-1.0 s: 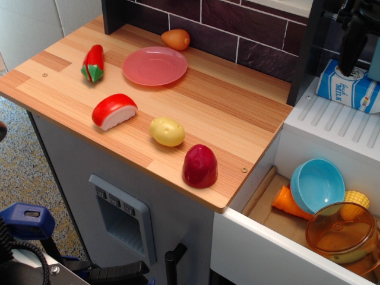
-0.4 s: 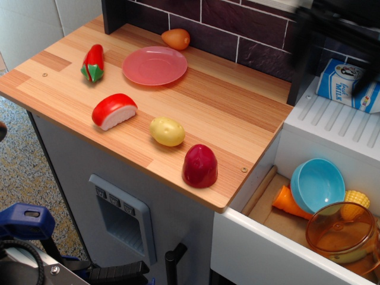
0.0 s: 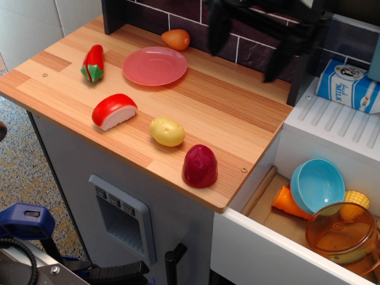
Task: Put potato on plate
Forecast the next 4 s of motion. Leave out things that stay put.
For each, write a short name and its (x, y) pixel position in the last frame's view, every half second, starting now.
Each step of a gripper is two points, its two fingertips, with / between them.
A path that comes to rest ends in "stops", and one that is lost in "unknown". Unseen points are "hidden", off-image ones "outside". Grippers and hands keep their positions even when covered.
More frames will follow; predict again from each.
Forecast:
yellow toy potato: (167, 132) (167, 132) (167, 132) (167, 132) (167, 132) (167, 132) (168, 134) (140, 72) (132, 45)
black robot gripper: (213, 55)/(266, 83) (165, 72)/(212, 92) (166, 101)/(209, 116) (159, 111)/(202, 124) (147, 115)/(189, 126) (146, 127)/(184, 135) (151, 140)/(183, 145) (123, 76)/(152, 86) (117, 48)/(141, 60)

